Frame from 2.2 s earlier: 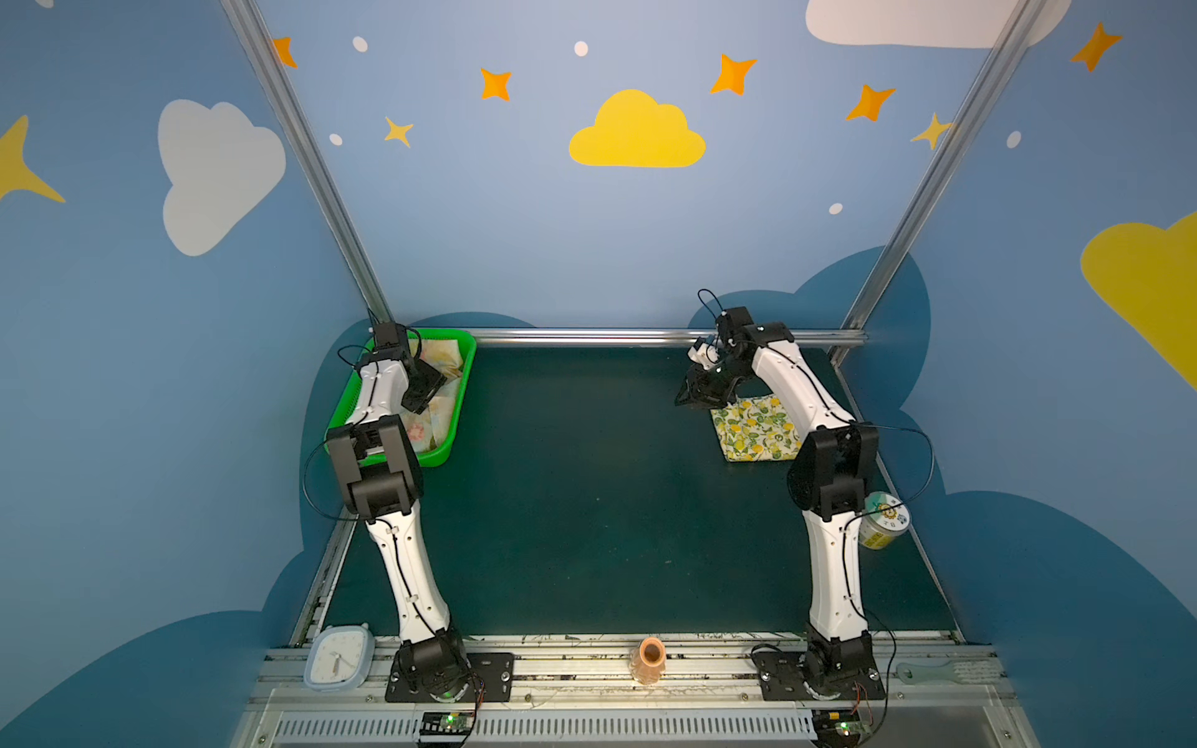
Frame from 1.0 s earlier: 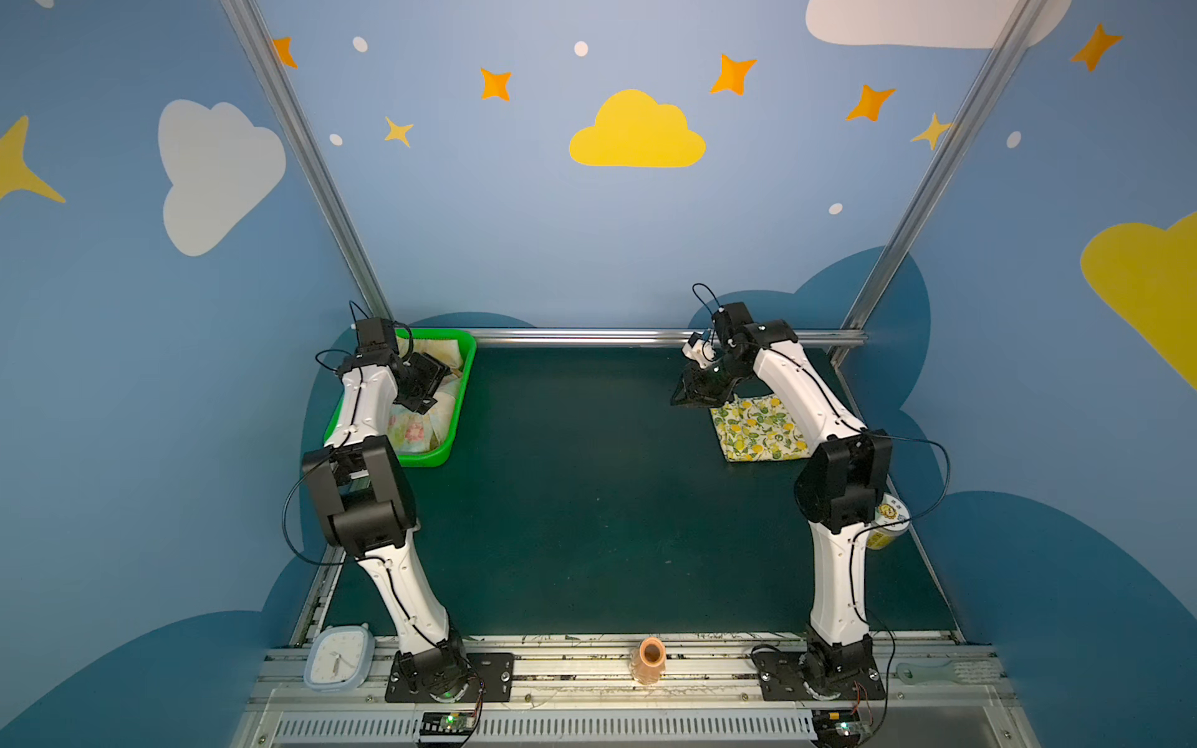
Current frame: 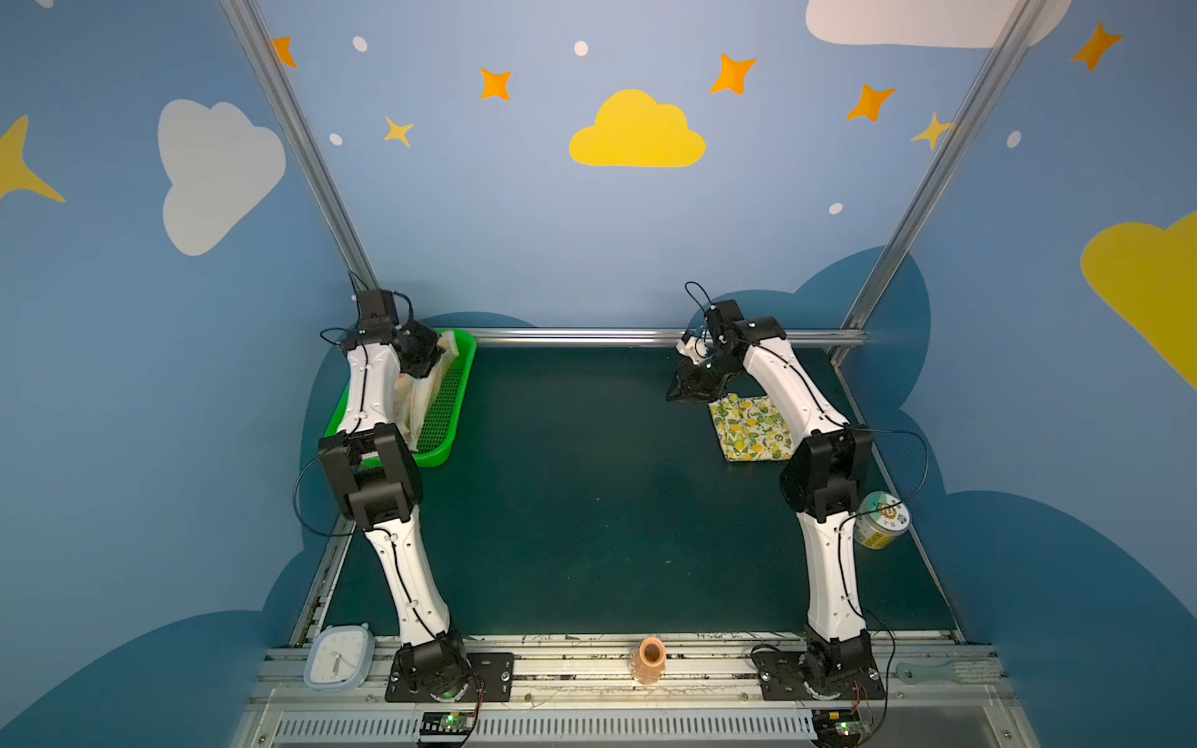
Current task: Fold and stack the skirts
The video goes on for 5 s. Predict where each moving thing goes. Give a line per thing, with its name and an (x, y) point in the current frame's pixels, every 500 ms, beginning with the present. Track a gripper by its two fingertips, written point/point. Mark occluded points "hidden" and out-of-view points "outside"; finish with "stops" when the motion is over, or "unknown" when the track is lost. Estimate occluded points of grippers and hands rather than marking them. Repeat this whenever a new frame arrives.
pastel floral skirt: (417, 391) (506, 405) (579, 424) (623, 453) (606, 461) (589, 466) (594, 431) (614, 395) (629, 424) (634, 436) (634, 436)
robot's left gripper: (443, 348)/(443, 348) (506, 209)/(506, 209) (637, 329)/(637, 329) (583, 413)/(583, 412) (535, 456)/(535, 456) (521, 461)/(521, 461) (521, 440)/(521, 440) (526, 395)/(536, 379) (510, 452)/(524, 434) (580, 417)/(599, 405) (668, 427)/(693, 424)
robot's right gripper: (666, 405)/(679, 408) (671, 405)/(685, 407) (685, 423)/(700, 427) (683, 423)/(701, 428) (655, 426)/(672, 432) (629, 424)/(643, 431) (637, 394)/(637, 394) (636, 320)/(636, 320) (595, 481)/(605, 475) (651, 427)/(667, 427) (728, 446)/(744, 455)

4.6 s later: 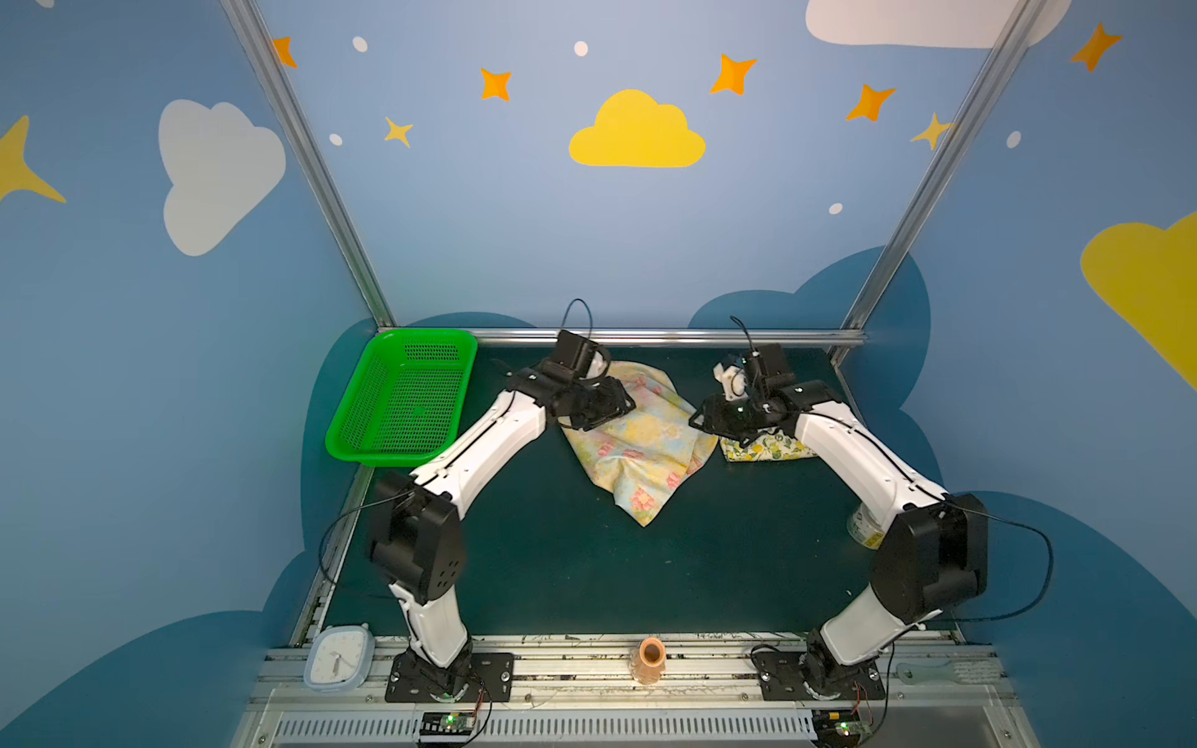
pastel floral skirt: (634, 436) (634, 436) (634, 436) (634, 435) (634, 434) (634, 439) (627, 446) (621, 447) (619, 447) (601, 434) (629, 401)
robot's left gripper: (613, 415)/(634, 406) (676, 426)/(703, 424) (672, 439)/(698, 440) (674, 445)/(692, 448) (662, 444)/(662, 444) (618, 415)/(619, 415) (585, 423)/(586, 423) (581, 422)/(581, 422) (579, 420)/(580, 420) (551, 400)/(552, 399) (518, 349)/(518, 349)
robot's right gripper: (687, 428)/(703, 432) (735, 447)/(750, 456) (731, 450)/(745, 461) (728, 451)/(742, 462) (719, 458)/(732, 468) (698, 467)/(713, 477) (682, 457)/(699, 464) (675, 464)/(695, 466) (676, 465)/(695, 467) (681, 434)/(681, 434) (708, 355)/(708, 355)

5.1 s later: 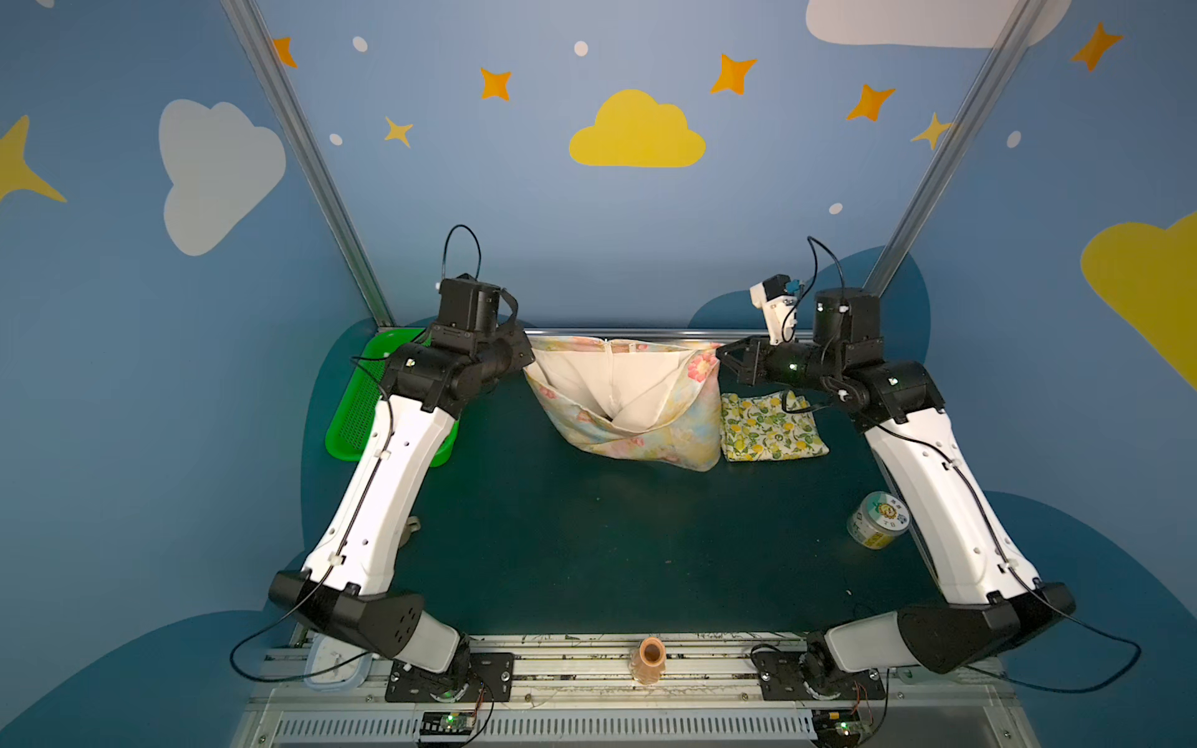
pastel floral skirt: (634, 396) (616, 378) (612, 360) (606, 439) (604, 466) stops
robot's left gripper: (513, 346)/(514, 346) (502, 329)/(503, 329) (519, 284)/(520, 284) (517, 473)/(520, 471) (512, 522)/(534, 502) (519, 559)/(535, 544) (524, 556)/(535, 547) (528, 545)/(533, 541) (524, 548)/(535, 539) (529, 547)/(538, 540) (535, 543)/(536, 543)
robot's right gripper: (709, 357)/(709, 357) (694, 348)/(694, 348) (705, 309)/(705, 309) (690, 475)/(691, 475) (687, 481)/(706, 487) (701, 494)/(718, 503) (700, 496)/(715, 506) (703, 496)/(719, 507) (708, 505)/(724, 518) (705, 509)/(719, 523) (708, 514)/(708, 515)

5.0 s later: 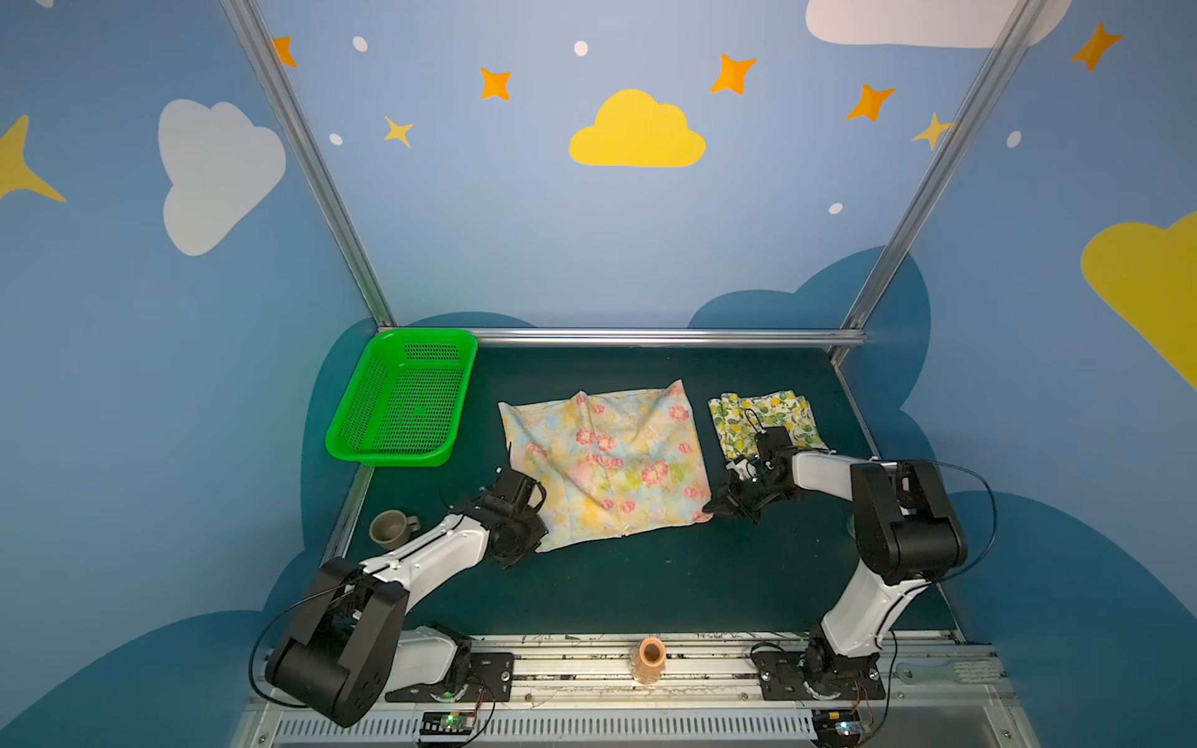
pastel floral skirt: (604, 466) (603, 419) (613, 450) (601, 405) (594, 437) (590, 462) (589, 471) (589, 471) (596, 469) (612, 466) (619, 469)
robot's left gripper: (535, 543)/(536, 543) (499, 420)/(499, 420) (480, 393)/(480, 392) (491, 331)/(491, 331) (499, 455)/(499, 455) (500, 537)/(507, 526) (503, 536)/(509, 528) (530, 513)/(531, 512) (556, 513)/(556, 513) (593, 519)/(593, 519) (618, 524)/(618, 524)
robot's right gripper: (708, 514)/(708, 515) (706, 399)/(706, 399) (721, 390)/(721, 390) (707, 331)/(707, 331) (693, 446)/(694, 446) (692, 502)/(702, 511) (682, 501)/(682, 501) (679, 503)/(679, 503) (690, 467)/(690, 467) (687, 440)/(687, 440) (690, 429)/(690, 429)

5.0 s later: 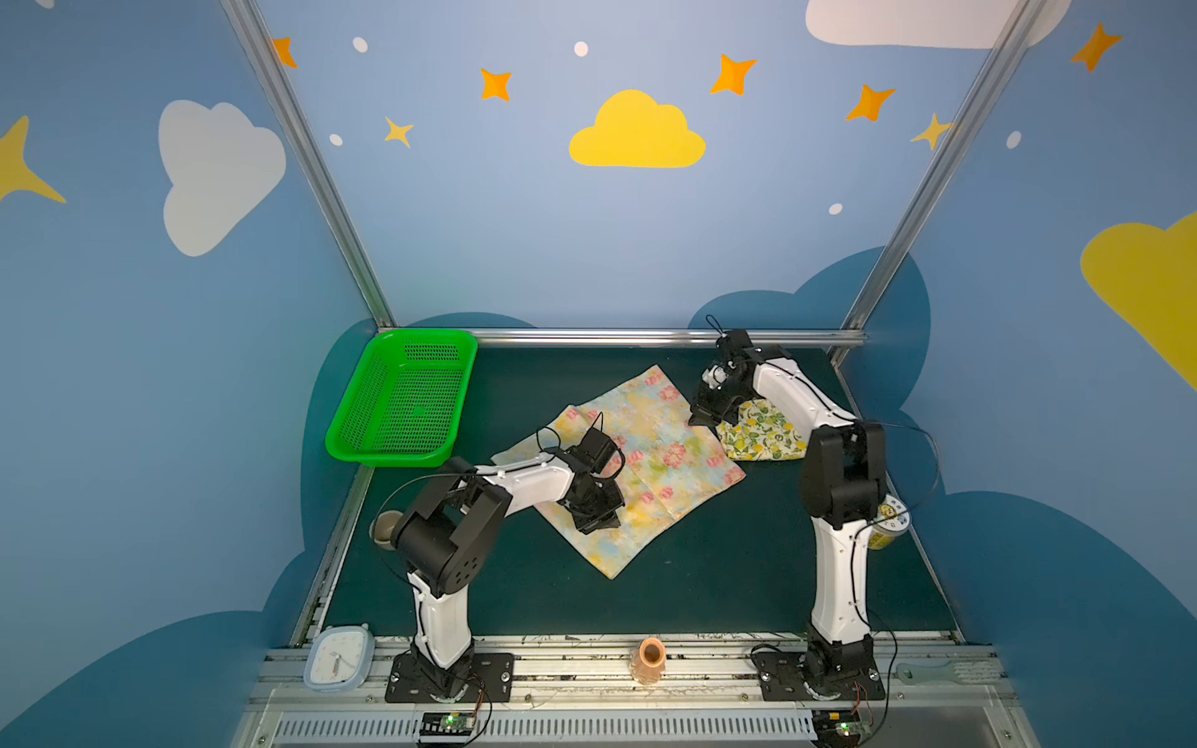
robot's left gripper: (618, 524)/(618, 524) (560, 485)/(567, 478) (547, 506)/(554, 500) (525, 538)/(543, 519) (488, 503)/(505, 479) (495, 478)/(508, 461) (491, 473)/(504, 458) (489, 475)/(501, 462) (492, 468)/(502, 459) (500, 461)/(500, 461) (499, 454)/(499, 454)
robot's right gripper: (690, 429)/(690, 429) (662, 476)/(662, 476) (637, 498)/(637, 498) (622, 520)/(622, 520) (610, 521)/(610, 521) (615, 508)/(615, 508) (618, 504)/(618, 504) (618, 504)/(618, 504) (620, 502)/(620, 502) (621, 503)/(621, 503) (614, 528)/(625, 525)

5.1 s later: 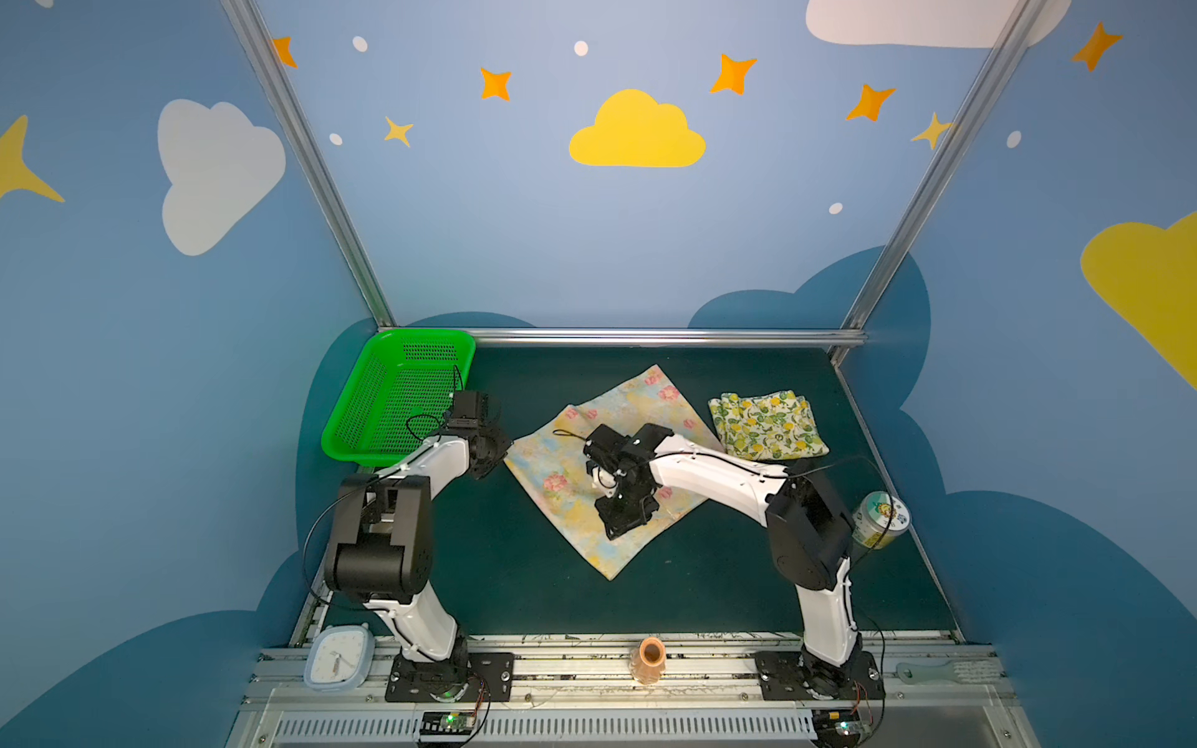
pastel floral skirt: (619, 469) (619, 469) (619, 469) (619, 469) (617, 471) (604, 476) (589, 483) (574, 491) (566, 494) (563, 493) (569, 484)
robot's left gripper: (499, 452)/(499, 452) (499, 451)/(499, 450) (500, 452)/(500, 452) (500, 452)/(500, 452) (498, 449)/(498, 448) (477, 427)/(477, 426) (462, 435)/(462, 435) (444, 451)/(444, 451) (438, 453)/(438, 453) (464, 412)/(464, 412) (518, 385)/(518, 385)
robot's right gripper: (611, 543)/(623, 537) (602, 580)/(614, 567) (602, 581)/(613, 569) (603, 580)/(609, 574) (605, 582)/(605, 582) (592, 563)/(592, 563) (590, 582)/(590, 581) (584, 597)/(584, 597) (577, 600)/(577, 599) (598, 551)/(598, 551) (622, 520)/(622, 520)

